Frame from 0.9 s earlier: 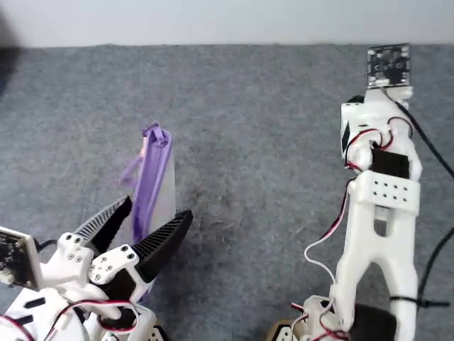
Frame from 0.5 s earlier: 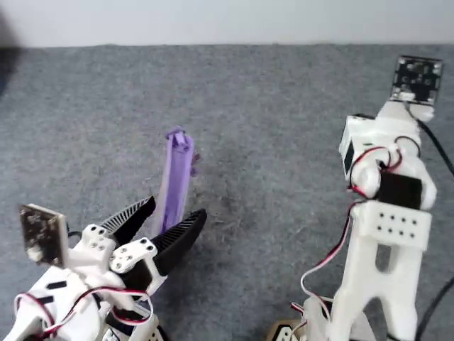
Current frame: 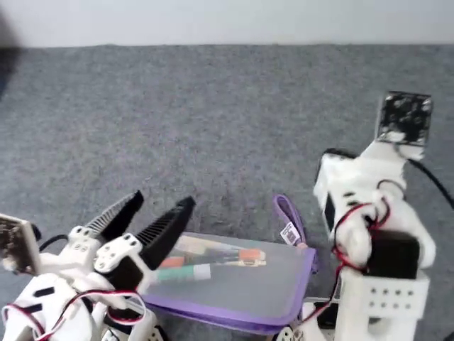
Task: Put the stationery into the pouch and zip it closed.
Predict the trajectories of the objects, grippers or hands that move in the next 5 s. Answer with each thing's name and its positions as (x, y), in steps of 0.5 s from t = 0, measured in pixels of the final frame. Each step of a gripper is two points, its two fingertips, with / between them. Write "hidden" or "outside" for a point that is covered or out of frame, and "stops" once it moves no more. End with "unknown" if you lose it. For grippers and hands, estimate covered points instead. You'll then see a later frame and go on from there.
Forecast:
translucent purple zipper pouch: (224, 282) (224, 282) (223, 282) (220, 280) (218, 277) (218, 275) stops
left gripper: (139, 191)/(192, 198) (111, 202)/(161, 195) (113, 205)/(161, 197) (120, 202)/(166, 194) (123, 202)/(164, 194) (123, 202)/(151, 197) (123, 203)/(139, 200) (123, 205)/(128, 204) (123, 210)/(128, 209) stops
right gripper: (328, 151)/(334, 150) (317, 199)/(323, 198) (307, 221)/(313, 219) (296, 224)/(302, 222) (293, 225)/(298, 223) (293, 233)/(298, 231) (293, 241)/(298, 239) (293, 247)/(298, 245) stops

